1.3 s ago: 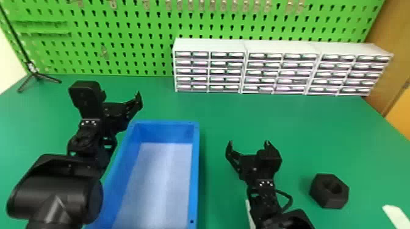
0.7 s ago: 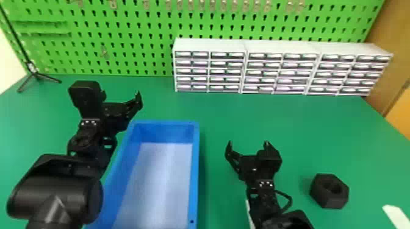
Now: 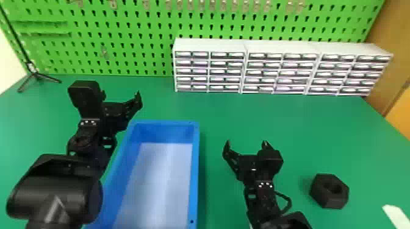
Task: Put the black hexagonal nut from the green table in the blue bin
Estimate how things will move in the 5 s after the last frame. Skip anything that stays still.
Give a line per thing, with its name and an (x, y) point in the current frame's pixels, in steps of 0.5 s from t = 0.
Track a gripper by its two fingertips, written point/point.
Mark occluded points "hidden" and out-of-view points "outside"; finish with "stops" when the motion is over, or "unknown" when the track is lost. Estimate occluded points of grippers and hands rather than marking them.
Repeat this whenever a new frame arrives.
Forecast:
robot's left gripper: (108, 91)/(139, 92) (105, 91)/(136, 91) (99, 91)/(130, 91) (89, 91)/(121, 91) (82, 91)/(116, 91) (73, 88)/(107, 88) (67, 87)/(103, 87) stops
robot's right gripper: (229, 138)/(262, 138) (250, 147)/(283, 148) (272, 166)/(306, 165) (298, 170)/(335, 166) (321, 176)/(360, 173) (328, 180)/(362, 170) (352, 202)/(381, 186) (353, 207)/(376, 187) (354, 206)/(377, 186) (352, 207)/(374, 186) (351, 205)/(373, 185)

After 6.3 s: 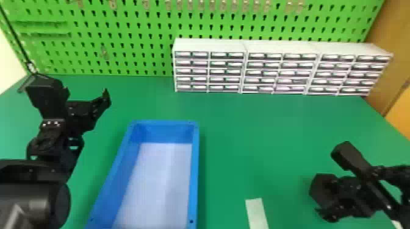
black hexagonal nut: (329, 191) (329, 190) (325, 190) (317, 190) (312, 185) (307, 180) (275, 165) (244, 150) (212, 136) (185, 136) (164, 138)
robot's left gripper: (72, 88)/(107, 89) (75, 88)/(109, 89) (75, 87)/(109, 88) (75, 87)/(109, 88) (75, 88)/(109, 89) (76, 88)/(110, 89) (76, 88)/(110, 89) (78, 88)/(112, 89) stops
robot's right gripper: (316, 209)/(332, 185) (308, 210)/(322, 186) (306, 207)/(318, 187) (309, 200)/(312, 195) (310, 198)/(314, 193) (298, 185)/(300, 182) (273, 171)/(275, 168) (240, 151)/(241, 148) (206, 142)/(208, 138) (177, 143)/(179, 139) (158, 150)/(160, 145)

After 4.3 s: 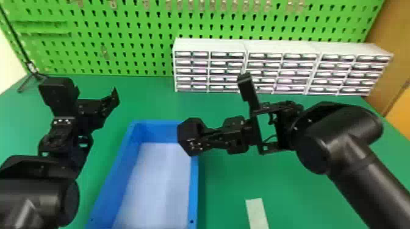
black hexagonal nut: (193, 135) (171, 137) (156, 139) (151, 137) (147, 146) (132, 193) (127, 212) stops
robot's right gripper: (187, 142)/(189, 138) (164, 147)/(166, 142) (151, 152)/(152, 146) (148, 152)/(148, 145) (147, 151)/(148, 144) (151, 158)/(153, 131) (152, 159)/(154, 128) (152, 160)/(154, 128) (159, 149)/(164, 120) (180, 123)/(189, 101) (213, 106)/(226, 91)

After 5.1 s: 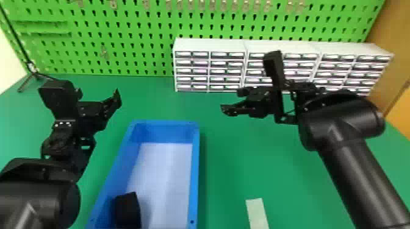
robot's left gripper: (85, 89)/(118, 89) (88, 90)/(120, 90) (89, 91)/(122, 91) (89, 93)/(121, 93) (89, 96)/(122, 96) stops
robot's right gripper: (219, 105)/(234, 91) (245, 100)/(264, 92) (261, 103)/(283, 101) (267, 104)/(292, 104) (270, 110)/(295, 110) stops

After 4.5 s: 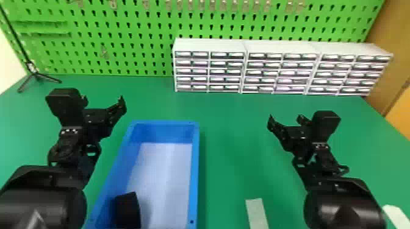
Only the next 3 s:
robot's left gripper: (91, 96)/(123, 96) (90, 96)/(123, 96) (85, 96)/(118, 97) (83, 99)/(116, 100) stops

